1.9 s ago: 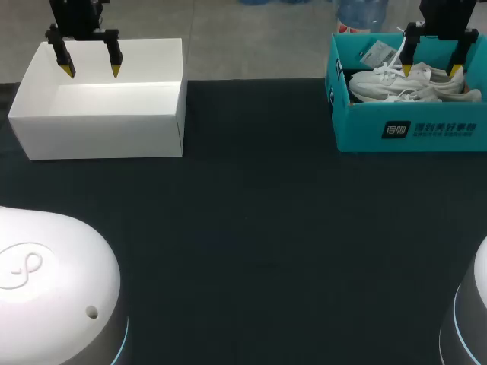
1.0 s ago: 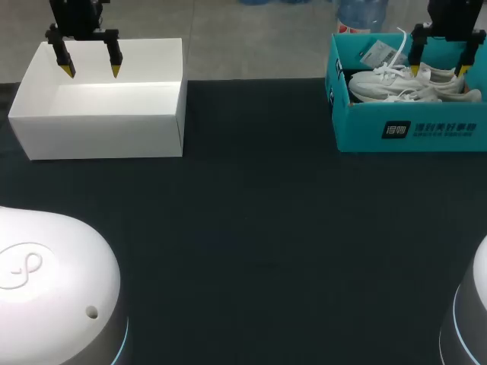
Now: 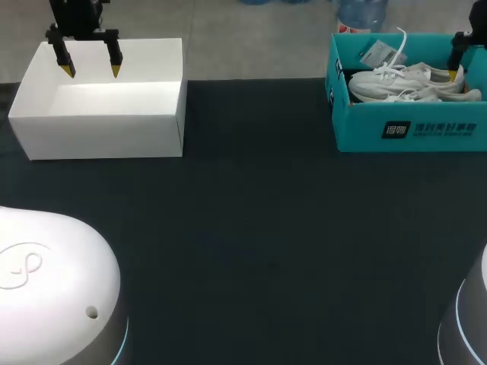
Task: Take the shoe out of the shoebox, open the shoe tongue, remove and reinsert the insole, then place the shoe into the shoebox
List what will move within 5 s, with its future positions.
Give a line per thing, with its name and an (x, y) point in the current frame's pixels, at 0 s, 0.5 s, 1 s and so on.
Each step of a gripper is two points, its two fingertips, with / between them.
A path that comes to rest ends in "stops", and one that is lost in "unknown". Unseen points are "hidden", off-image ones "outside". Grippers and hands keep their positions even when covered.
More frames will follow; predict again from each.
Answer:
white sneaker: (421, 111) (421, 111) (421, 111) (421, 111) (422, 112) (426, 105) (429, 89) (430, 70) (432, 52) (429, 54) (414, 63)
robot's right gripper: (453, 81)/outside (459, 87)/outside (459, 104)/outside (461, 110)/outside (476, 110)/(479, 110) (481, 102)/(484, 102) outside outside outside outside (484, 34)/outside

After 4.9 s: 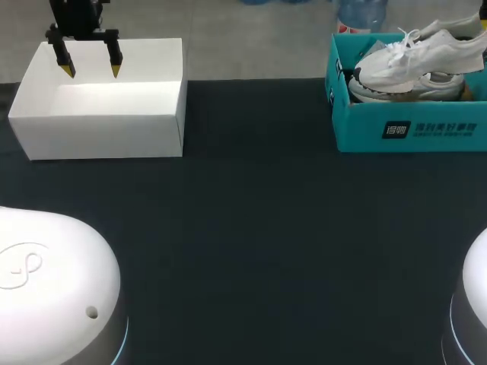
white sneaker: (422, 58) (385, 85) (348, 115) (317, 145) (284, 181) (272, 206) (268, 227) (265, 237) stops
robot's right gripper: outside (454, 54)/(458, 54) (415, 88)/(419, 89) (385, 123)/(389, 123) (355, 160)/(359, 160) (343, 185)/(347, 186) (332, 207)/(335, 207) (329, 219)/(332, 219) (312, 206)/(338, 208) (319, 186)/(363, 188) (322, 186)/(366, 188)

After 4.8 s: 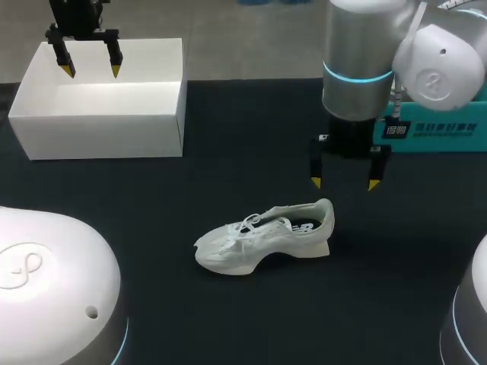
robot's right gripper: (322, 186)/(366, 188) (318, 183)/(361, 179) (345, 188)/(380, 172) (361, 195)/(377, 170) (366, 193)/(373, 165) (381, 202)/(377, 168) (391, 221)/(383, 183) (395, 241)/(388, 205) (392, 244)/(387, 209) stops

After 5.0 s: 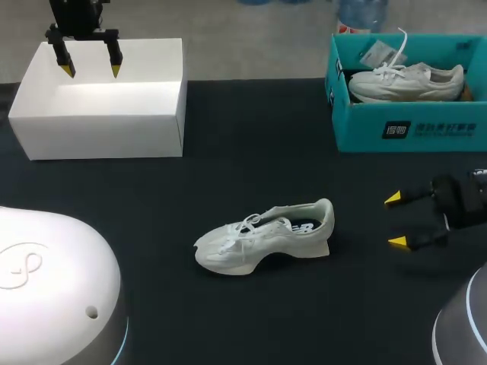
white sneaker: (264, 238) (264, 238) (264, 238) (264, 238) (264, 238) (264, 238) (262, 238) (262, 238) (262, 236) (269, 236) (279, 236)
robot's right gripper: (390, 242)/(387, 208) (388, 245)/(385, 210) (376, 243)/(370, 208) (356, 238)/(349, 205) (340, 243)/(331, 210) (330, 240)/(320, 208) (324, 244)/(314, 212) (316, 247)/(305, 217) (313, 250)/(303, 222) (317, 250)/(311, 221) (328, 256)/(326, 226)

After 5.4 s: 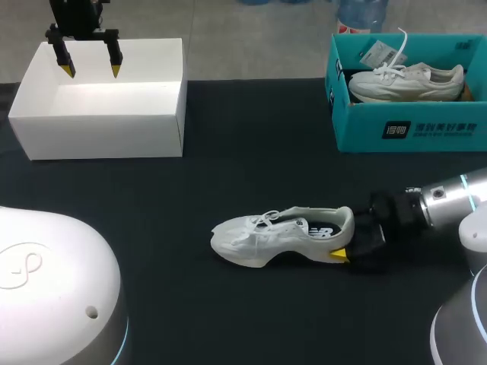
robot's left gripper: (76, 77)/(114, 76) (76, 77)/(114, 76) (76, 77)/(114, 76) (76, 77)/(114, 77) (89, 96)/(129, 95) (110, 133)/(151, 130) (121, 157)/(163, 153) (123, 162)/(166, 158) (173, 193)/(216, 189) (223, 199)/(265, 200) (260, 205)/(301, 210)

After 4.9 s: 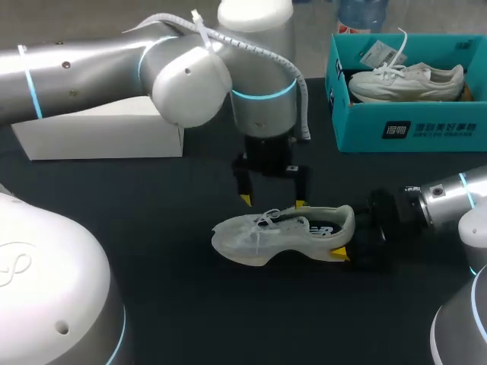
robot's left gripper: (253, 203)/(295, 208) (277, 209)/(317, 217) (276, 208)/(313, 219) (273, 210)/(308, 225) (258, 211)/(294, 223) (258, 208)/(291, 216) (274, 216)/(278, 216) (264, 210)/(266, 211) (242, 210)/(244, 210) (221, 216)/(230, 216) (204, 222)/(224, 221)

